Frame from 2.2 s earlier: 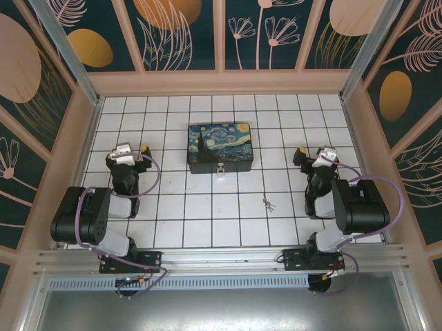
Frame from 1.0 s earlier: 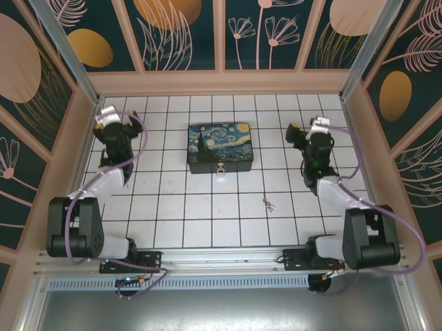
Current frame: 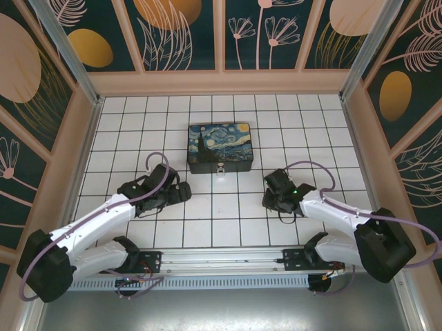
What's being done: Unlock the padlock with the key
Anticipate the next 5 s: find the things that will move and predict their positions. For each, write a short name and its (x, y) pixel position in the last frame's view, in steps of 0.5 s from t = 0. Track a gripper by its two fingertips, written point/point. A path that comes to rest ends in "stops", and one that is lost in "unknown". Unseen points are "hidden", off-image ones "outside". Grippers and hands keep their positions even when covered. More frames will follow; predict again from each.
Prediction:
bunch of silver keys: (269, 205) (269, 205) (269, 205) (268, 204) (260, 202) stops
robot's left gripper: (163, 198)/(185, 192) (186, 200)/(208, 197) (195, 194)/(216, 192) (197, 194)/(218, 192) (198, 194)/(219, 193) (205, 192)/(225, 191) (209, 191)/(229, 191) stops
robot's right gripper: (267, 201)/(275, 203) (265, 192)/(270, 194) (265, 199)/(269, 200) (263, 198)/(266, 199) (257, 197)/(258, 197) (255, 196)/(257, 197) (253, 200)/(261, 200) (255, 200)/(258, 200) (251, 194)/(258, 194) (252, 197)/(258, 196) (251, 198)/(258, 197)

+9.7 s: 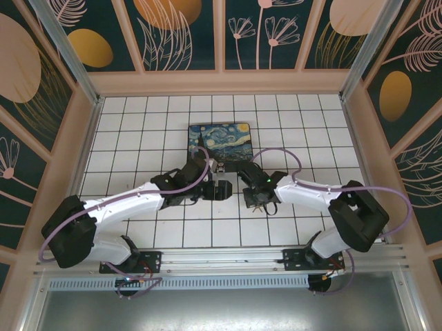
robot's left gripper: (211, 189)/(230, 190) (217, 188)/(235, 189) (217, 188)/(235, 189) (217, 188)/(235, 189) (217, 189)/(235, 189) (217, 188)/(234, 189) (217, 188)/(234, 189) (219, 188)/(235, 188) (231, 188)/(242, 187) (241, 191)/(248, 189) (238, 185)/(245, 188)
robot's right gripper: (253, 198)/(254, 198) (255, 195)/(260, 194) (257, 204)/(263, 203) (256, 200)/(261, 200) (256, 196)/(262, 196) (258, 198)/(263, 197) (260, 198)/(265, 198) (262, 199)/(262, 199) (254, 193)/(255, 193) (249, 183)/(250, 183) (246, 183)/(247, 183)

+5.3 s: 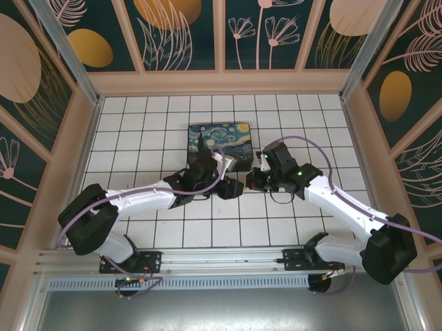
bunch of silver keys: hidden (247, 183) (245, 183) (243, 180) (241, 176) (238, 173) (233, 162) (233, 159) (232, 164) (231, 170) (230, 176)
robot's left gripper: (237, 184)/(245, 188) (239, 186)/(246, 191) (240, 184)/(247, 189) (242, 183)/(245, 186) (241, 186)/(243, 187) (240, 178)/(240, 179) (234, 164)/(234, 164) (235, 164)/(235, 164) (234, 166)/(235, 166) (232, 180)/(232, 181) (232, 181)/(233, 182)
robot's right gripper: (246, 183)/(247, 183) (246, 179)/(247, 179) (244, 177)/(244, 177) (241, 177)/(242, 177) (241, 175)/(241, 175) (251, 162)/(256, 163) (244, 168)/(246, 169) (239, 162)/(240, 163) (239, 167)/(240, 168) (236, 169)/(238, 170) (237, 174)/(237, 175)

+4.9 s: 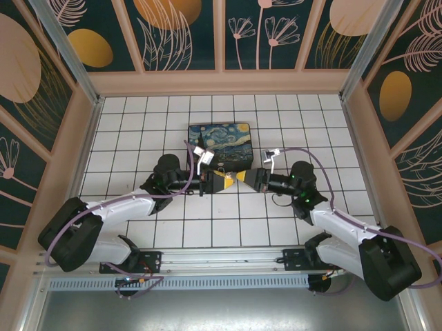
bunch of silver keys: (230, 176) (230, 177) (230, 177) (230, 178) (229, 178) (229, 183) (230, 221) stops
robot's left gripper: (232, 180)/(232, 181) (233, 181)/(233, 182) (232, 183)/(233, 184) (232, 183)/(233, 184) (232, 183)/(233, 184) (232, 183)/(232, 184) (229, 180)/(232, 182) (203, 197)/(213, 197) (197, 205)/(207, 203) (196, 203)/(207, 201) (193, 200)/(203, 198)
robot's right gripper: (237, 175)/(238, 177) (231, 174)/(232, 175) (230, 171)/(230, 171) (231, 173)/(232, 172) (231, 177)/(232, 176) (231, 176)/(231, 176) (234, 175)/(234, 175) (230, 211)/(236, 211) (226, 217)/(234, 216) (223, 220)/(230, 217) (224, 219)/(230, 216)

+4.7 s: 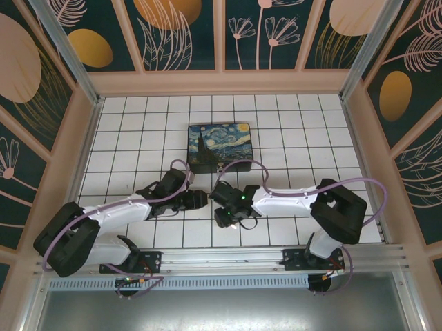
bunch of silver keys: (231, 223) (234, 219) (238, 215) (236, 208) (231, 198) (230, 194) (229, 191) (228, 191) (228, 191) (227, 190) (226, 185)
robot's left gripper: (195, 201)/(206, 200) (192, 199)/(203, 197) (198, 197)/(207, 195) (215, 198)/(221, 195) (226, 195)/(229, 193) (225, 197)/(228, 196) (225, 195)/(228, 194) (224, 191)/(227, 190) (225, 189)/(226, 189) (225, 189)/(225, 189) (223, 184)/(223, 184)
robot's right gripper: (221, 220)/(228, 217) (225, 219)/(229, 216) (232, 213)/(233, 213) (234, 200)/(234, 200) (229, 191)/(230, 191) (229, 185)/(229, 185) (227, 182)/(227, 182) (226, 184)/(226, 184) (225, 184)/(226, 184) (224, 183)/(227, 185) (231, 181)/(235, 183)

